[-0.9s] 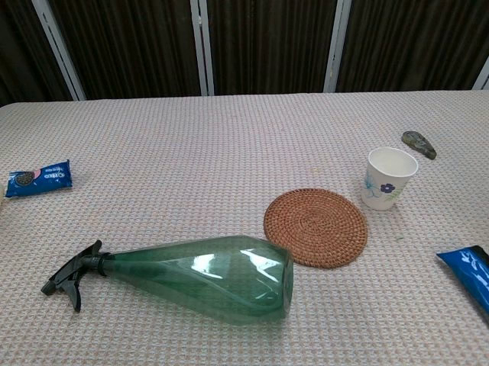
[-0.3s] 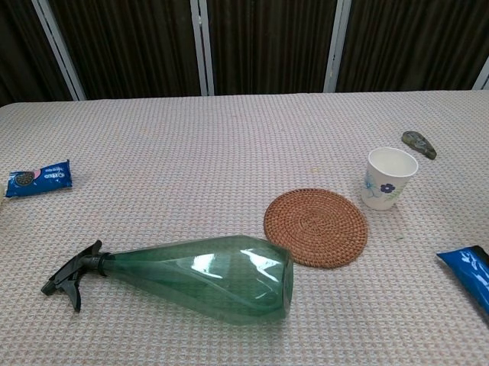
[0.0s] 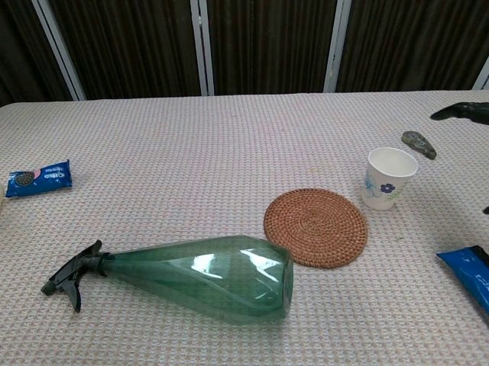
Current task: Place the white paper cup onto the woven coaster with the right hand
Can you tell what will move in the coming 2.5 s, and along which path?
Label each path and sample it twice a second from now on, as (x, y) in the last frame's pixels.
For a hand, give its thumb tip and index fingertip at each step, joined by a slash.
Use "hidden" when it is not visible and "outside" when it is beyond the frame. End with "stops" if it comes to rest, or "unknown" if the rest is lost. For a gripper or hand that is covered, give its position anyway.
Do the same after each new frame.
white paper cup with flower print: (388, 178) (388, 178) (386, 178) (342, 167) (320, 194) (322, 202)
right robot hand: (484, 212)/(431, 117) (408, 197)/(368, 124) (389, 179)/(367, 146) (348, 170)/(319, 130) (325, 198)/(293, 159) (338, 219)/(284, 134)

